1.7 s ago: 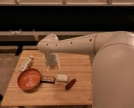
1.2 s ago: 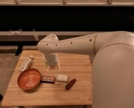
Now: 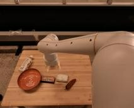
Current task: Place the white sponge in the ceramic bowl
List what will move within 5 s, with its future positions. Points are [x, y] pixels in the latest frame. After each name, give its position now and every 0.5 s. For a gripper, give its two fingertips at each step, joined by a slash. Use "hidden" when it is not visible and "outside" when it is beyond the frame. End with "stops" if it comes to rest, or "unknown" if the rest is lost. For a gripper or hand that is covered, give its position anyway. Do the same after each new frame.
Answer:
robot's right gripper: [47, 71]/[60, 70] [47, 71]/[60, 70] [47, 71]/[60, 70] [47, 71]/[60, 70] [47, 71]/[60, 70] [47, 71]/[60, 70] [47, 71]/[60, 70] [47, 71]/[60, 70] [47, 71]/[60, 70] [47, 71]/[60, 70] [49, 74]/[61, 68]

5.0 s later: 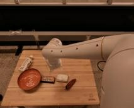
white sponge: [62, 78] [62, 78] [62, 78] [62, 78] [62, 78] [63, 79] [60, 78] [53, 76] [50, 73] [46, 71] [38, 71]
orange ceramic bowl: [29, 79] [29, 79] [29, 79] [29, 79] [29, 79] [29, 79] [29, 79] [25, 80] [23, 80] stops
wrapped candy bar: [48, 79] [48, 79] [48, 79] [48, 79] [48, 79] [48, 79] [47, 79] [43, 78] stops
robot's right gripper: [49, 74]/[61, 68] [54, 79]/[62, 70] [57, 80]/[64, 72] [59, 80]/[66, 72] [58, 81]/[65, 74] [59, 81]/[64, 76] [61, 76]/[61, 76] [54, 73]/[55, 72] [51, 70]/[52, 70] [47, 69]/[48, 68] [39, 69]/[39, 68]

